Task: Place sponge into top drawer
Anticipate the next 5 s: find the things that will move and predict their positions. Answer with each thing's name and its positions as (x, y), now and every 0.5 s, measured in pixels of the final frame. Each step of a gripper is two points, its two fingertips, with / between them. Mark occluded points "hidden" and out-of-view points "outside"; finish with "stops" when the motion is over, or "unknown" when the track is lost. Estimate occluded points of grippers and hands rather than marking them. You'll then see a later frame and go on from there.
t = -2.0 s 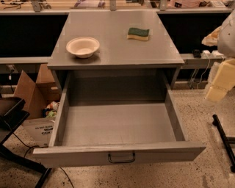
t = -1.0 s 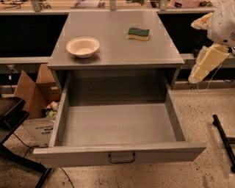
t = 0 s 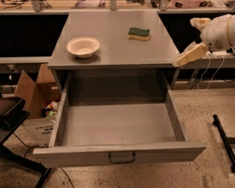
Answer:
robot gripper with yellow fingers: (175, 64)/(191, 21) (173, 64)/(191, 21) (164, 58)/(184, 21) (151, 50)/(174, 21) (138, 41)/(163, 21) (135, 39)/(162, 20) (129, 35)/(157, 19) (127, 33)/(156, 16) (128, 35)/(155, 19) (129, 36)/(152, 23) (130, 36)/(149, 24)

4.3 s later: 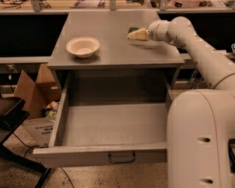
green and yellow sponge: (138, 34) (138, 33) (137, 32) (140, 30) (152, 32) (161, 58) (163, 72) (162, 77) (151, 86) (139, 99) (137, 103)
robot gripper with yellow fingers: (129, 36)/(153, 22) (130, 36)/(150, 24) (131, 36)/(147, 25) (135, 34)/(149, 23) (147, 37)/(161, 24) (156, 63)/(170, 49) (159, 78)/(172, 63) (157, 83)/(169, 68) (146, 91)/(157, 77) (136, 105)/(145, 91) (134, 109)/(143, 94)

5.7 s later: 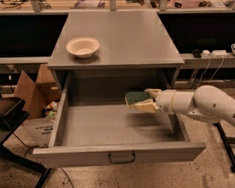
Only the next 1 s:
green and yellow sponge: (139, 99) (137, 109) (137, 120)
robot gripper with yellow fingers: (135, 106)/(146, 90) (133, 109)/(150, 88) (135, 110)/(155, 82)

